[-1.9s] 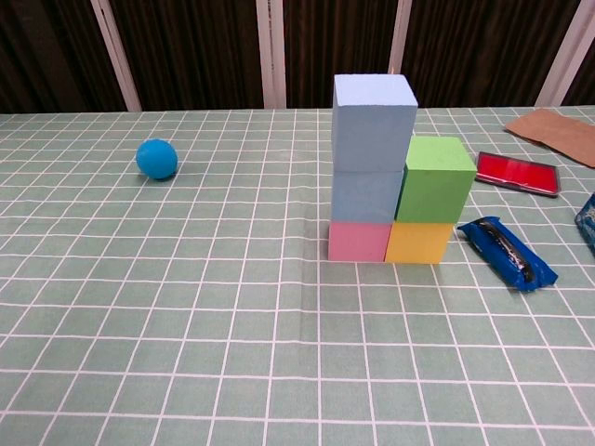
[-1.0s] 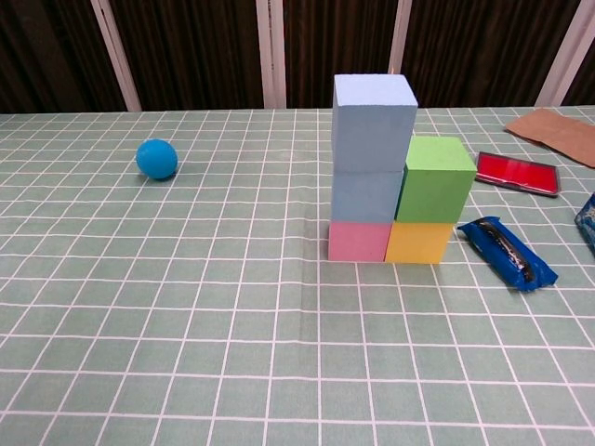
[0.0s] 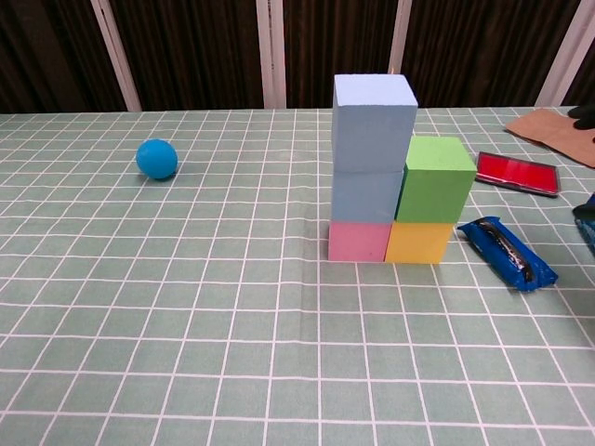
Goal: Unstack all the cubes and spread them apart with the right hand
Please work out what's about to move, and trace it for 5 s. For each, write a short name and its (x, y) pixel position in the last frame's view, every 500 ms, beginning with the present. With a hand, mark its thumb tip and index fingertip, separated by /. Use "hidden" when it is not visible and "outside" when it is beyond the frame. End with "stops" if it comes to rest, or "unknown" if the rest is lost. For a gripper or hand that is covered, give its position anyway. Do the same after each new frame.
green cube: (434, 178) (434, 178) (432, 178) (434, 170) (477, 126) (510, 121) (539, 137) (560, 136) stops
light blue cube: (372, 122) (372, 122) (369, 122) (360, 121) (365, 122) stops
black five-fingered robot hand: (574, 212)/(568, 113) (489, 209)/(496, 121) (429, 207)/(443, 129) (426, 187)/(442, 129) (468, 144)/(493, 89) (505, 126)/(535, 65) (515, 149)/(533, 77) (525, 207)/(517, 126) (511, 259)/(491, 173) (451, 237)/(456, 154) (422, 233)/(431, 155)

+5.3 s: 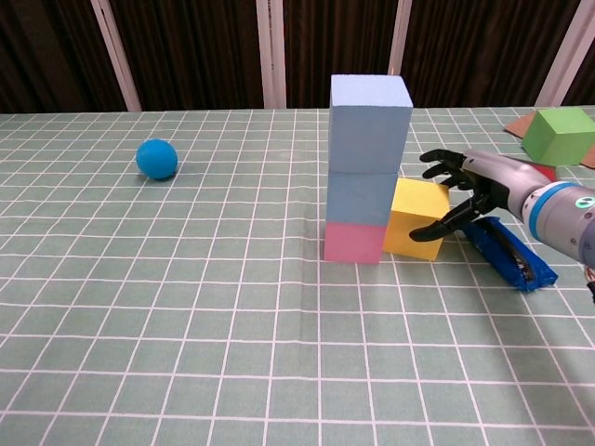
yellow cube: (416, 218) (416, 218) (423, 206) (474, 169) (516, 168) (523, 184) stops
light blue cube: (368, 123) (368, 123) (368, 123) (368, 123) (368, 123) (368, 123) (368, 123) (368, 123) (368, 123) (367, 119) (365, 98)
black five-fingered robot hand: (410, 235)/(420, 158) (396, 232)/(403, 172) (402, 212)/(416, 167) (451, 172)/(473, 130) (506, 164)/(525, 112) (515, 164)/(529, 97) (509, 163)/(493, 96) (463, 154)/(428, 91) (401, 141)/(379, 75) (361, 139)/(365, 72) (346, 116)/(374, 53)

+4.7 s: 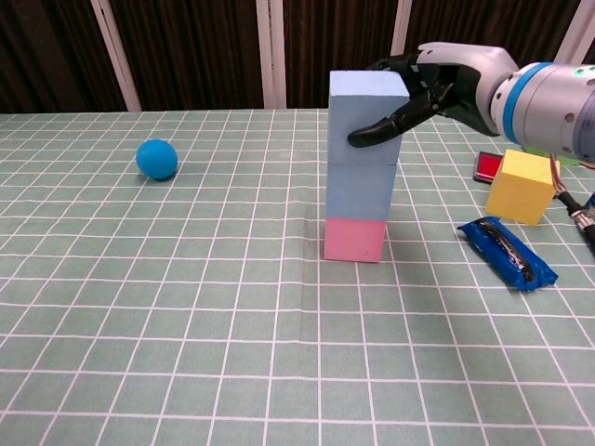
light blue cube: (366, 117) (364, 85) (409, 79) (387, 143) (359, 163) (350, 164) stops
black five-fingered robot hand: (349, 139)/(363, 73) (345, 100)/(380, 40) (390, 98)/(426, 36) (371, 133)/(392, 58) (400, 115)/(415, 36) (435, 164)/(424, 79) (396, 198)/(380, 109) (355, 194)/(353, 108) (343, 189)/(344, 105) (326, 188)/(326, 105) (326, 187)/(324, 120)

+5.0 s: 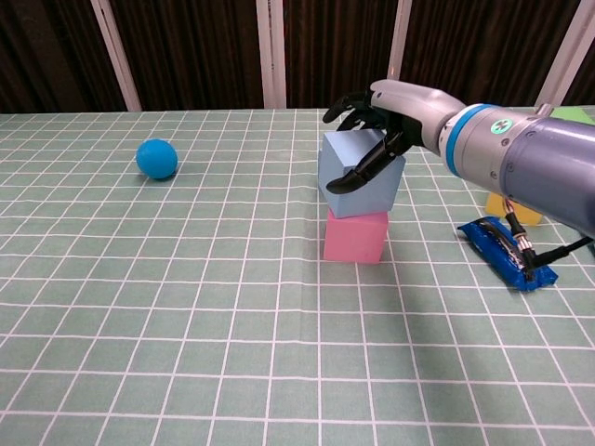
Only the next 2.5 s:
light blue cube: (362, 173) (384, 160) (434, 126) (507, 187) (551, 223) (560, 229)
black five-fingered robot hand: (326, 187)/(324, 120) (346, 165)/(347, 109) (397, 127)/(393, 69) (477, 194)/(454, 127) (538, 226)/(498, 138) (580, 187)/(549, 89)

